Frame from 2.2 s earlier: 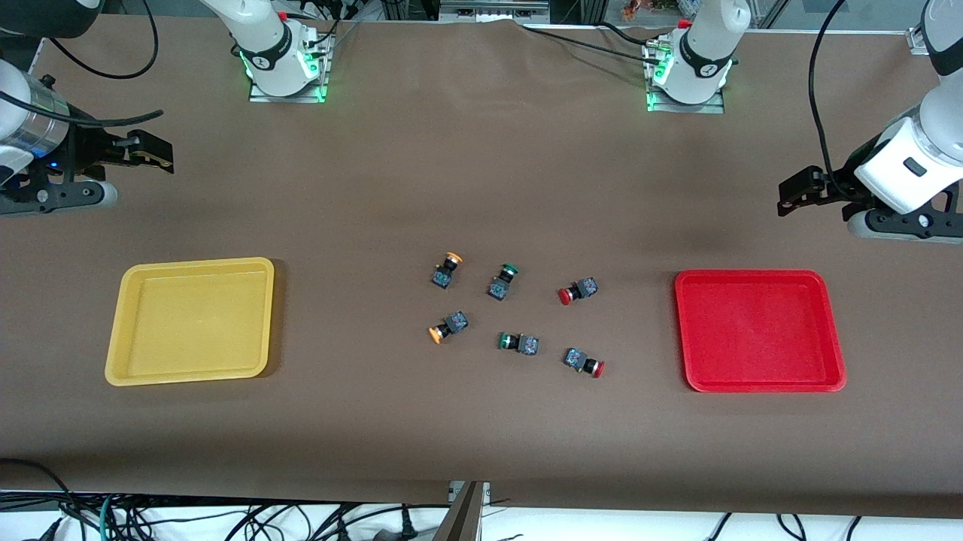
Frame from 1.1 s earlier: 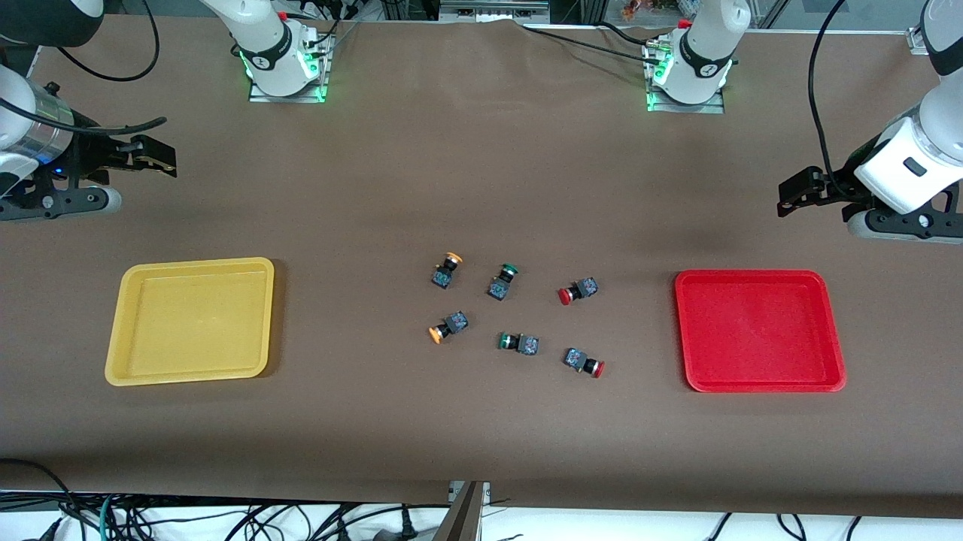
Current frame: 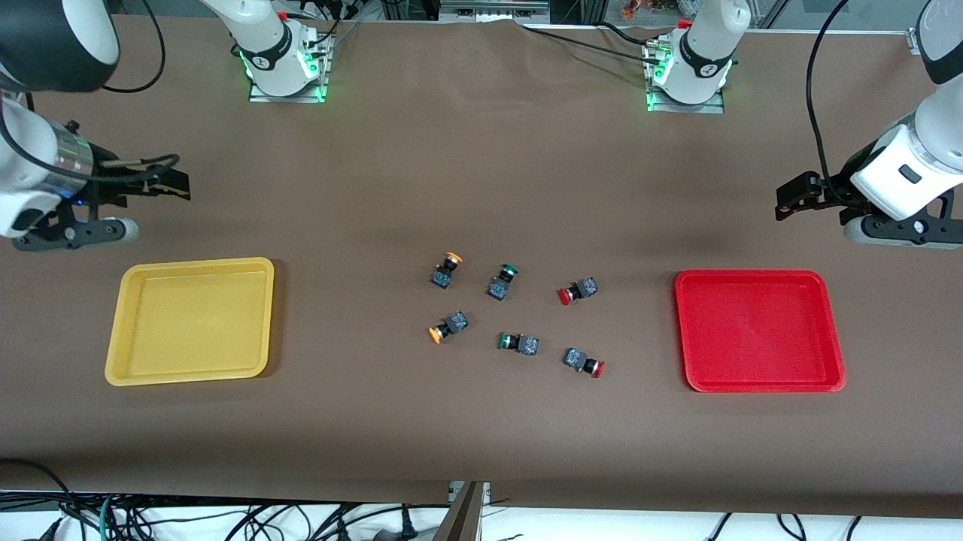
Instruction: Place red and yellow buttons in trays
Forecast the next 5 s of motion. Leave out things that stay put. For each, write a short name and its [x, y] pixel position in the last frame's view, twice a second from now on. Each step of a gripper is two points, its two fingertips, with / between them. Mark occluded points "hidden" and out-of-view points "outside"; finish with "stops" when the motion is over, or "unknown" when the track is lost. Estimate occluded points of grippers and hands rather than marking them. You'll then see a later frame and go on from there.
yellow push button: [445, 269] [445, 269] [445, 269] [445, 269] hidden hidden hidden hidden [268, 314] [189, 318] [170, 321]
robot's left gripper: [778, 214]/[837, 219] [755, 239]/[811, 245] [675, 258]/[726, 269] [617, 243]/[659, 272] [610, 248]/[645, 284] [588, 264]/[618, 296] [580, 278]/[608, 308] [576, 278]/[603, 308] [576, 284]/[590, 298] [586, 285]/[600, 298] [702, 300]/[724, 308]
robot's right gripper: [128, 203]/[186, 196] [209, 246]/[261, 247] [310, 289]/[353, 302] [406, 284]/[442, 302] [423, 275]/[458, 291] [428, 269]/[462, 283] [434, 273]/[450, 280] [364, 302]/[382, 307] [244, 324]/[262, 324] [170, 323]/[189, 322] [149, 329]/[168, 326]

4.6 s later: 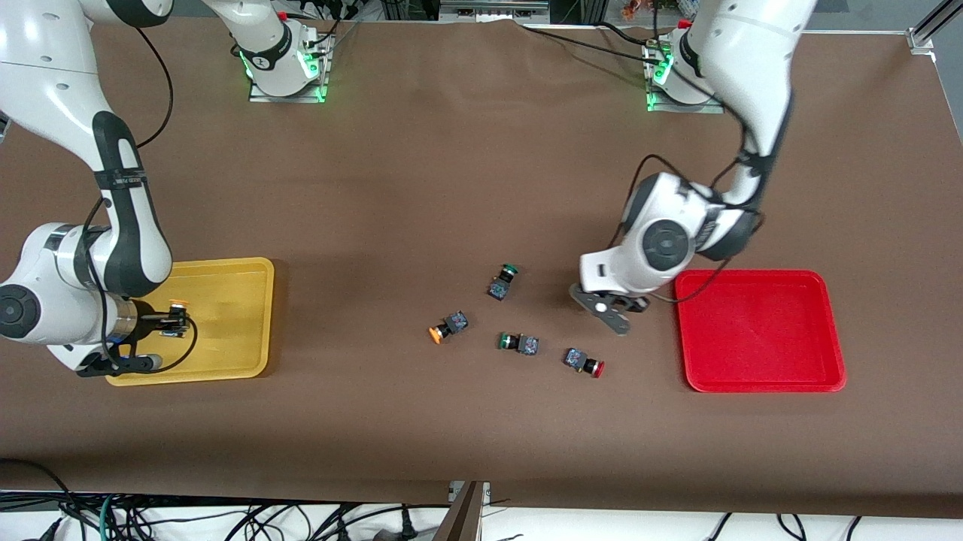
yellow push button: [447, 328] [447, 328] [447, 328] [447, 328] [447, 328] [447, 328] [447, 328] [447, 328] [445, 327] [439, 331] [386, 337]
red push button: hidden hidden [746, 325] [728, 331] [725, 331] [725, 331] hidden [725, 331] stops
robot's left gripper: [600, 287]/[616, 300] [717, 303]/[738, 309] [732, 322]/[752, 319] [715, 331]/[734, 325] [718, 346]/[756, 335] [687, 348]/[728, 337] [647, 336]/[690, 334] [614, 322]/[651, 350] [590, 333]/[610, 372] [573, 341]/[583, 382] [578, 343]/[577, 383]
robot's right gripper: [165, 325]/[184, 323] [150, 329]/[168, 326] [142, 332]/[173, 328] [177, 348]/[220, 343] [255, 338]/[296, 346] [349, 316]/[382, 338] [409, 305]/[439, 329] [430, 304]/[459, 327] [434, 310]/[461, 331] [439, 320]/[452, 330] [384, 333]/[400, 341]

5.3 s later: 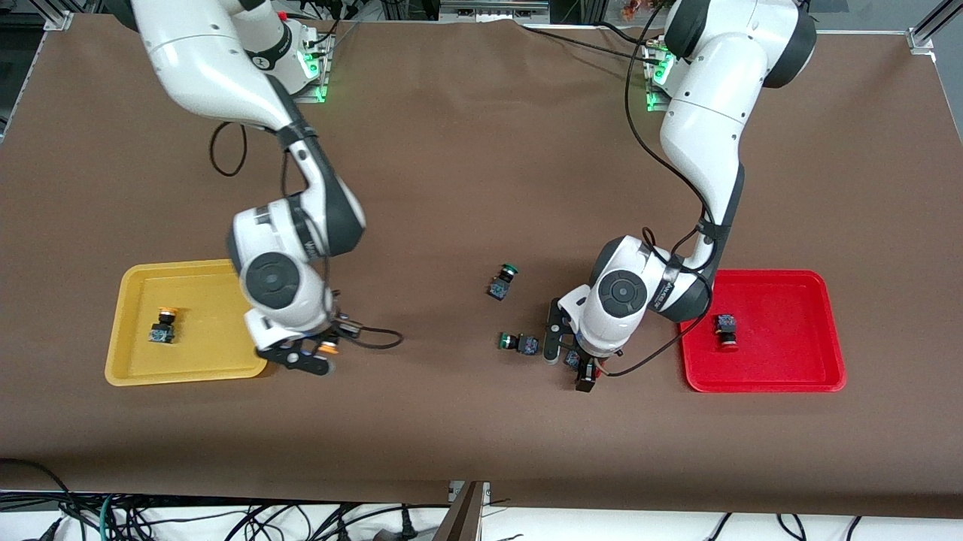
yellow push button: [330, 340] [226, 322] [209, 317] [218, 313] stops
red push button: [584, 362] [584, 359] [614, 367] hidden hidden [767, 319] [759, 322] [761, 327] [765, 332] stops
robot's left gripper: [584, 344]/[580, 382] [579, 352]/[577, 372] [608, 359]/[607, 380] [738, 355]/[739, 379] [797, 334]/[804, 355] [762, 318]/[778, 330] [740, 325]/[760, 326] [756, 340]/[776, 336] [767, 346]/[807, 336] [790, 289]/[842, 284] [770, 221]/[829, 223]
robot's right gripper: [321, 327]/[340, 333] [214, 321]/[234, 322] [197, 316]/[216, 316] [200, 313]/[221, 312] [149, 317]/[196, 312] [95, 303]/[150, 292] [71, 256]/[130, 244] [66, 229]/[127, 221] [33, 205]/[101, 197] [53, 187]/[117, 181] [54, 188]/[118, 181]

